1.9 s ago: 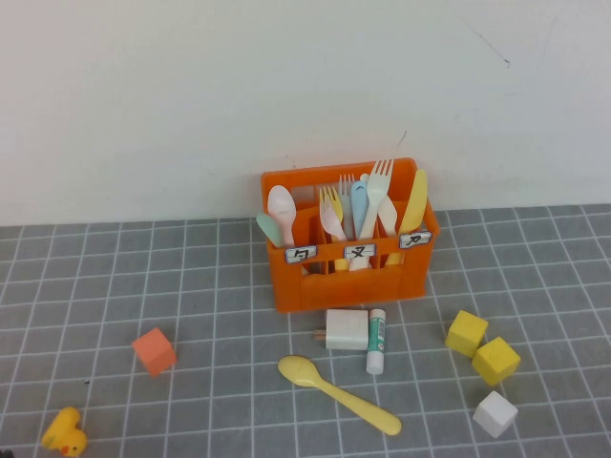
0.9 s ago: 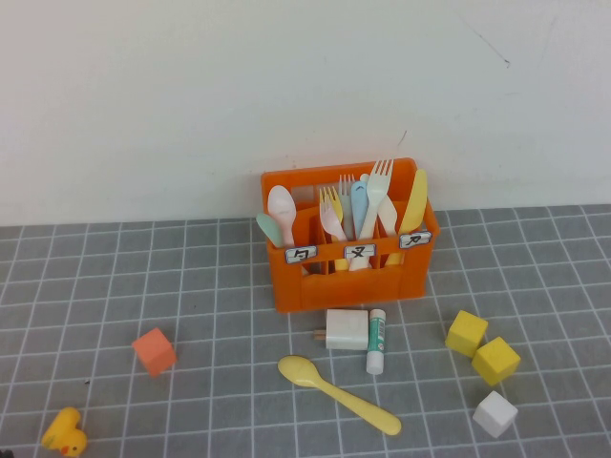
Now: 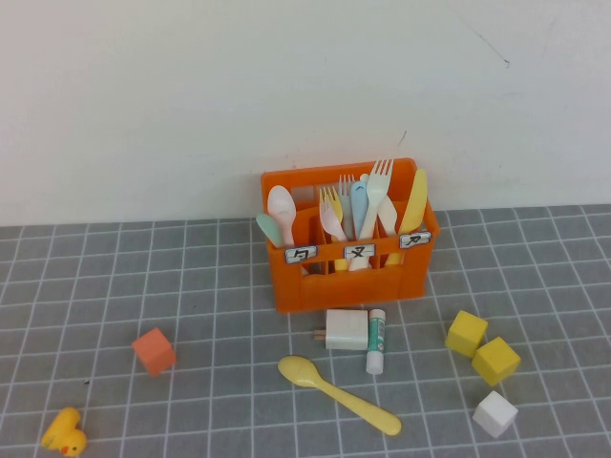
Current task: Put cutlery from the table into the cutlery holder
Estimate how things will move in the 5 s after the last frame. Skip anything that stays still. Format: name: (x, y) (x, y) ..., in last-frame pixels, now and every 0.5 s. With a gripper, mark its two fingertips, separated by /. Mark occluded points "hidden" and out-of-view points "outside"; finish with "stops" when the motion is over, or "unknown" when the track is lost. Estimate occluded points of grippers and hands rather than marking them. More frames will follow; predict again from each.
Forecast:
robot's left gripper: outside outside outside (1, 449)/(1, 449) outside outside stops
robot's right gripper: outside outside outside outside (511, 373)/(511, 373) (395, 383)/(395, 383) (342, 373)/(344, 363) (345, 422)/(348, 389) (363, 419)/(360, 385) (367, 412)/(363, 380) (367, 414)/(363, 386)

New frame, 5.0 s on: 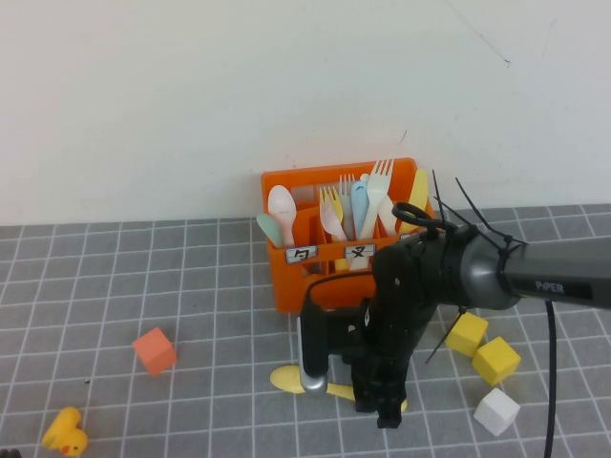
yellow plastic spoon: (337, 390) (334, 393) (281, 389) (222, 295) (214, 200) (235, 133) (254, 134) (273, 153) (280, 190) (287, 228) (289, 236)
robot's right gripper: (367, 414)/(363, 386) (360, 412)/(359, 397) (310, 407)/(311, 391) (260, 340)/(264, 325) (240, 163)/(250, 149) (251, 152)/(264, 142) (269, 177)/(282, 169) (280, 187)/(293, 179) (284, 206)/(297, 198) (283, 220)/(302, 208) (279, 213)/(305, 195)

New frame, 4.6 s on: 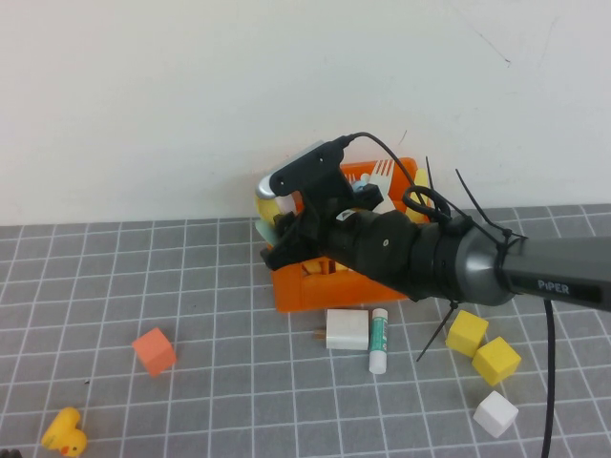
robot's right gripper: (280, 222)/(305, 206) (278, 187)/(298, 170) (278, 34)/(278, 34) (514, 318)/(514, 317) (574, 378)/(574, 378) outside outside outside outside outside outside

